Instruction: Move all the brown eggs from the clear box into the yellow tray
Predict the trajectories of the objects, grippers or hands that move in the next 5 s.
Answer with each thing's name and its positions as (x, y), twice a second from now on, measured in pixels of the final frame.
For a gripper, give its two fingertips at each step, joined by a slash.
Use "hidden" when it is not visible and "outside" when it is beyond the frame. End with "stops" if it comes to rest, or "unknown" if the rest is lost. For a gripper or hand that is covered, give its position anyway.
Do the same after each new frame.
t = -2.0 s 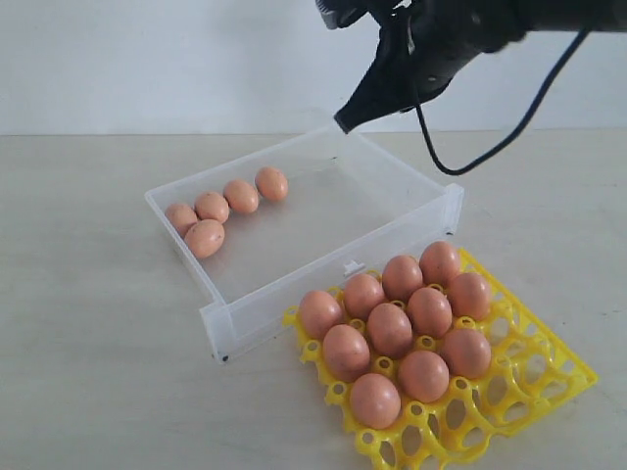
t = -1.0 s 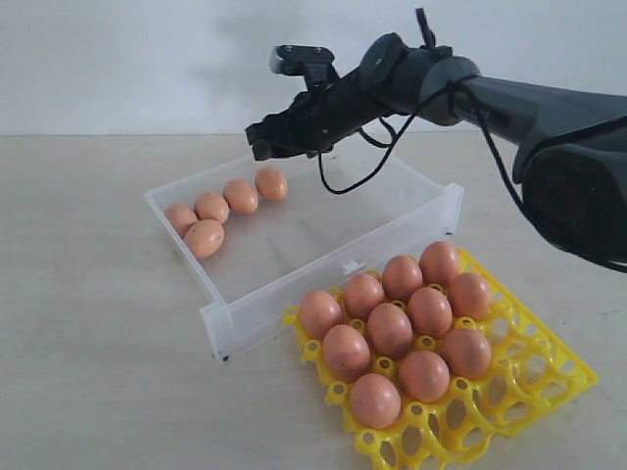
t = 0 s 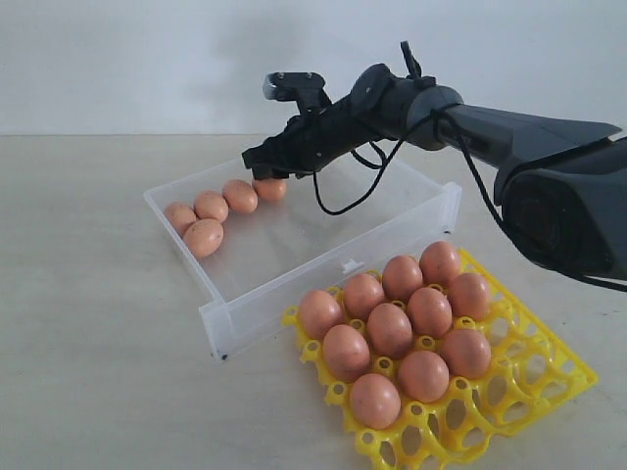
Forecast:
brown egg: (270, 184) (278, 189) (279, 187) (321, 180) hidden hidden (542, 32) (528, 240) (513, 284) (501, 313) (500, 324)
brown egg: (240, 197) (239, 197) (240, 196) (242, 195) (261, 188) (280, 182) (275, 184) stops
robot's right gripper: (260, 178)/(279, 174) (263, 206)/(288, 194) (267, 203)/(289, 191) (291, 194)/(316, 188) (356, 135)/(381, 119) outside (521, 13)/(539, 29) (498, 317)/(515, 287) (477, 318)/(494, 294) (480, 329)/(497, 307) (482, 332)/(501, 313)

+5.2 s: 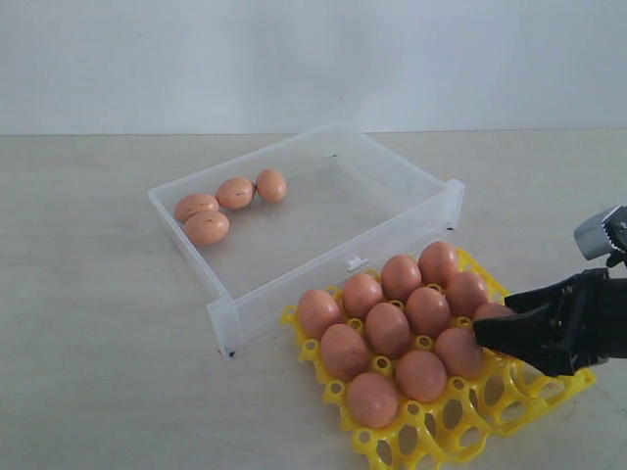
brown egg: (500, 328) (502, 329) (503, 329) (503, 329) (503, 329) (503, 329) (501, 328) (497, 323) (492, 315) stops
robot's right gripper: (477, 331)/(504, 307) (484, 222)/(503, 220) (580, 206)/(580, 206) (568, 182)/(568, 182) (608, 230)/(608, 230) (542, 296)/(542, 296) (536, 326)/(536, 326) (531, 361)/(531, 361) (521, 345)/(521, 345) (467, 111)/(467, 111) (435, 126)/(435, 126)

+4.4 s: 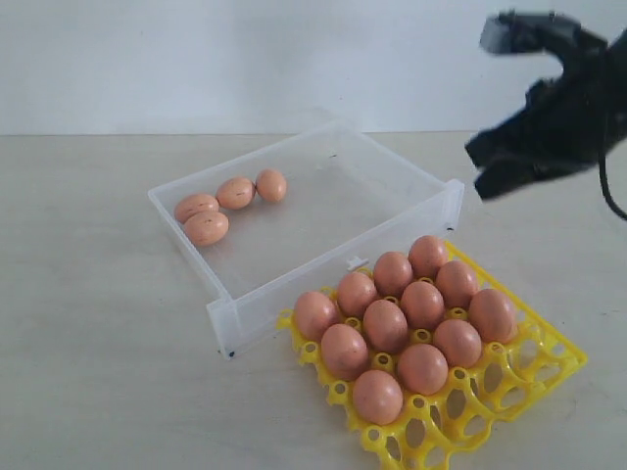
brown egg: (271, 186) (271, 186) (271, 186) hidden (271, 186) (271, 186) (274, 185) (284, 180) (284, 186) (288, 196) (266, 196)
robot's right gripper: (483, 191)/(483, 191) (455, 70)/(455, 70) (255, 174)/(255, 173) (204, 239)/(205, 233) (312, 212)/(312, 211) (288, 150)/(288, 150) (263, 168)/(290, 159) (274, 183)/(295, 174) (270, 186)/(291, 178) (308, 205)/(310, 204) (304, 198)/(317, 191)

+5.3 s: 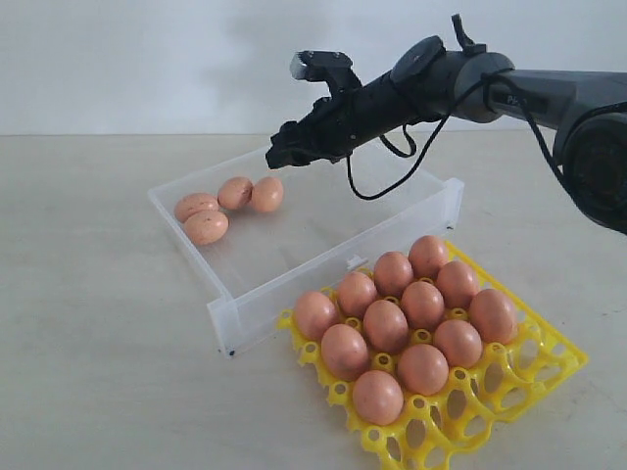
brown egg: (266, 195) (275, 189) (284, 186) hidden (363, 143) hidden (482, 110) (398, 335) (408, 384) (420, 417) (414, 428)
robot's right gripper: (270, 161)/(301, 155) (257, 171)/(290, 166) (273, 194)/(296, 187) (304, 197)/(330, 190) (359, 118)/(390, 104) outside (427, 103)/(451, 111) (398, 394)/(407, 361) (403, 419)/(411, 385) (416, 438)/(427, 406) (413, 462)/(423, 421)

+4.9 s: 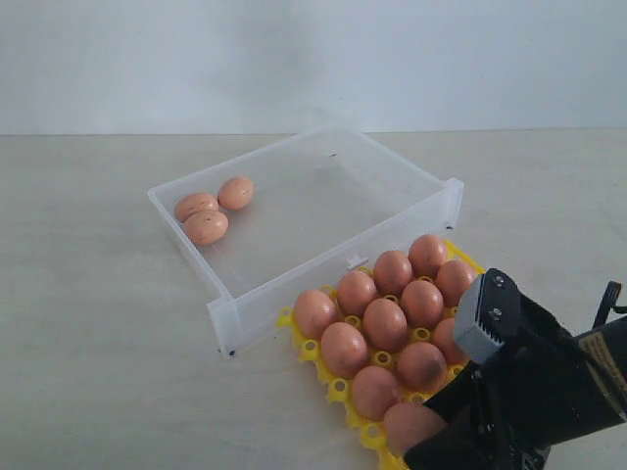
brown egg: (416, 433) (406, 408) (402, 396) (400, 388) (403, 411) (405, 428) stops
robot's right gripper: (410, 463)/(420, 422) (396, 437)/(410, 401) (388, 418)/(402, 382) (387, 418)/(402, 379) (379, 407)/(399, 366) (417, 341)/(418, 341) (587, 257)/(587, 257) (477, 329)/(477, 329) (447, 373)/(447, 373) (425, 392)/(425, 392) (422, 392)/(422, 392)

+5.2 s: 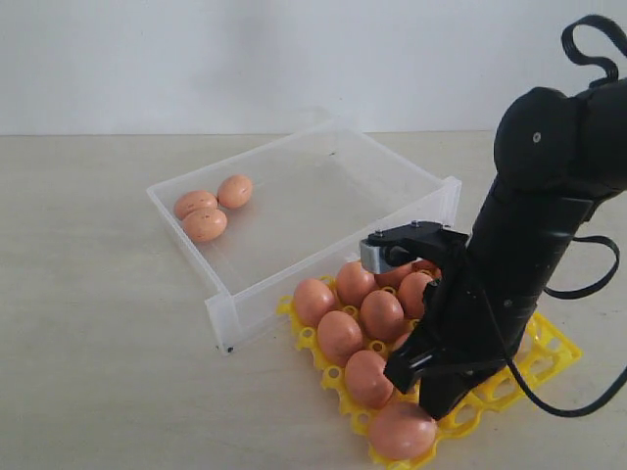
robot's right gripper: (428, 406)/(428, 406) (431, 417)/(431, 417) (419, 425)/(419, 425) (422, 390)/(422, 390) (369, 158)/(369, 158) (272, 266)/(272, 266) (286, 205)/(286, 205) (260, 159)/(260, 159) (264, 155)/(290, 154) (272, 221)/(287, 214) (297, 244)/(311, 237)

